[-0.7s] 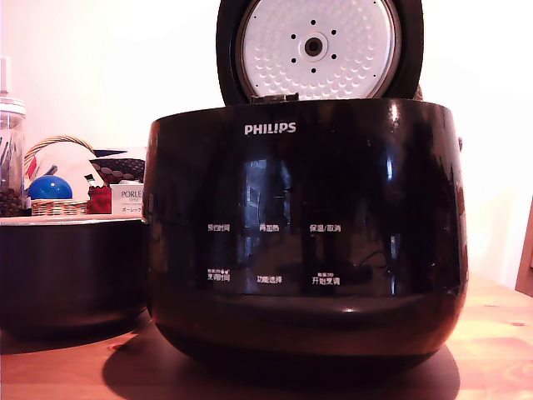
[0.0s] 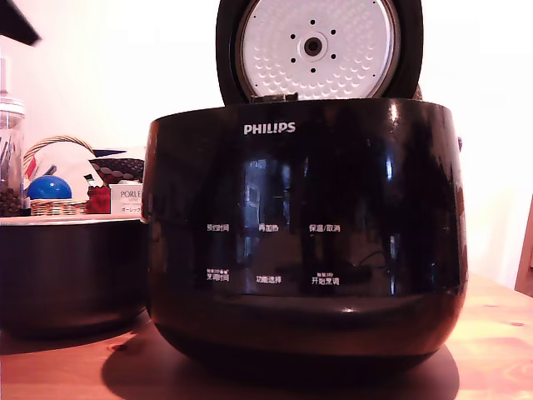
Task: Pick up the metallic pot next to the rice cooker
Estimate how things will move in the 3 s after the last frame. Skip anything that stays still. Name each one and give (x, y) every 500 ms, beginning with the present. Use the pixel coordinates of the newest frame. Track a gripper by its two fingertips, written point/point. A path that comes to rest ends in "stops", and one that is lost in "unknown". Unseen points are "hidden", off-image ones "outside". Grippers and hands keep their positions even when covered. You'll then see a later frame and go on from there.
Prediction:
dark metallic pot: (65, 277) (65, 277) (65, 277) (65, 277) (65, 277) (63, 276) (56, 227)
black robot gripper: (38, 39)/(32, 45) outside (13, 171)/(1, 172) (31, 229)/(0, 231) (30, 248)/(7, 252) (18, 249)/(11, 252) (6, 200)/(2, 203)

